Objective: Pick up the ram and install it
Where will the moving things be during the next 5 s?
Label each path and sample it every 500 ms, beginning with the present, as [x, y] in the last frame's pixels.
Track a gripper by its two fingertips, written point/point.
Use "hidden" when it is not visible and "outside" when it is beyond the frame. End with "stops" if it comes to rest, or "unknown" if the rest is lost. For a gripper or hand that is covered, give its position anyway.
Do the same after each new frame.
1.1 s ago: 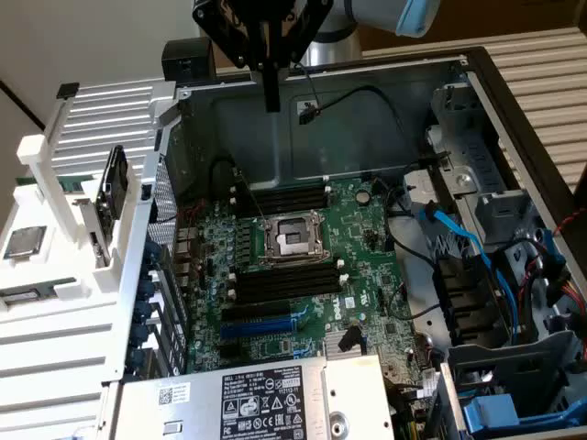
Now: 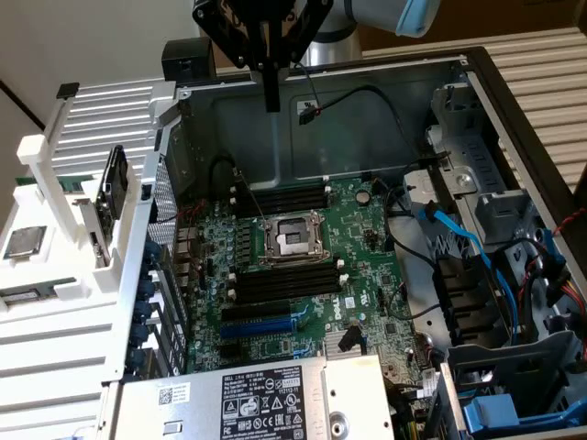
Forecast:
black robot gripper: [270, 111]/[277, 111] [253, 113]/[261, 113] [237, 115]/[244, 114] [221, 117]/[228, 116] [201, 119]/[209, 119] [178, 123]/[185, 122] [154, 126]/[161, 125] [131, 129]/[138, 128] [110, 132]/[117, 131] [89, 136]/[97, 135] [69, 139]/[76, 138]

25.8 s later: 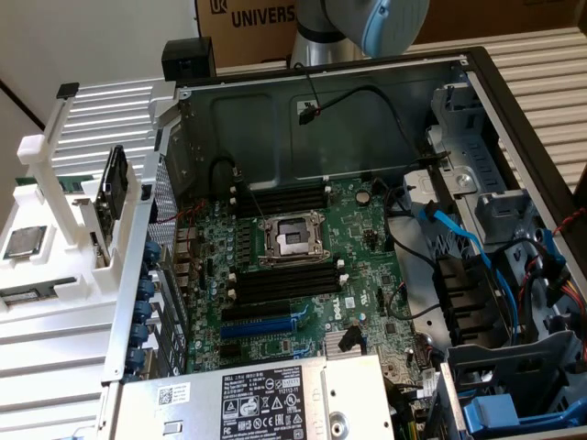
black robot gripper: outside outside outside outside outside outside outside outside [6, 257]/[10, 250] [15, 264]/[18, 258] [23, 270]/[27, 264]

